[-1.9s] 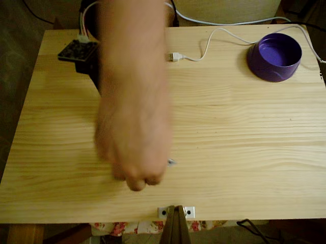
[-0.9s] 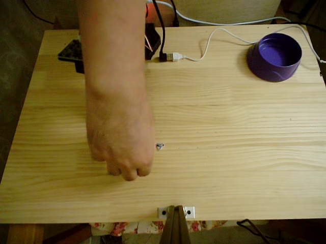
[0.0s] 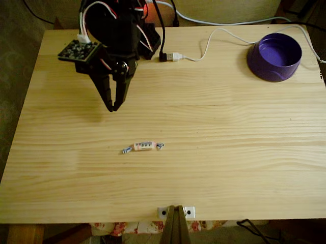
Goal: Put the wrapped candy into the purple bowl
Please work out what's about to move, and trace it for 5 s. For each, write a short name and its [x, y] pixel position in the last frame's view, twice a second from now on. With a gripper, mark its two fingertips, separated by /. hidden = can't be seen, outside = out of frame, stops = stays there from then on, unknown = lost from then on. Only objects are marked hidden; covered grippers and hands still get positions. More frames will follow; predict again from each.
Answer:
gripper: [114, 112]/[115, 112] [114, 112]/[115, 112] [113, 112]/[114, 112] [112, 112]/[113, 112] [104, 116]/[105, 116] [103, 128]/[104, 128] [111, 150]/[114, 148] [132, 147]/[140, 133] [141, 146]/[146, 129] [140, 153]/[144, 136] [141, 154]/[145, 136]

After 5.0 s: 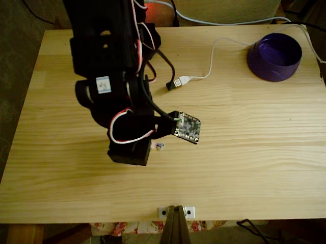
wrapped candy: [144, 147] [143, 152] [143, 153] [142, 147] [161, 130] [193, 105] [225, 80] [275, 54] [291, 41] [301, 30] [287, 43]
gripper: [141, 154]/[145, 136] [144, 154]/[146, 146] [144, 154]/[144, 151] [144, 149]/[147, 135] [143, 144]/[145, 139] [157, 143]/[163, 138] [224, 88]/[230, 82] [281, 59]/[284, 52] [285, 50]/[286, 45] [301, 35]/[300, 29] [304, 36]/[302, 25]

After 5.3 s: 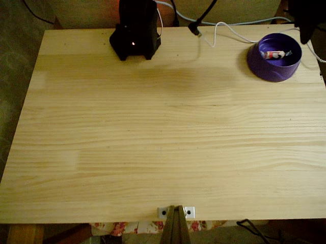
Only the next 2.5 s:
gripper: [304, 43]/[304, 39] [271, 71]/[272, 70] [132, 118]/[133, 118] [109, 109]/[110, 109] [116, 112]/[117, 112] [116, 112]/[117, 112]

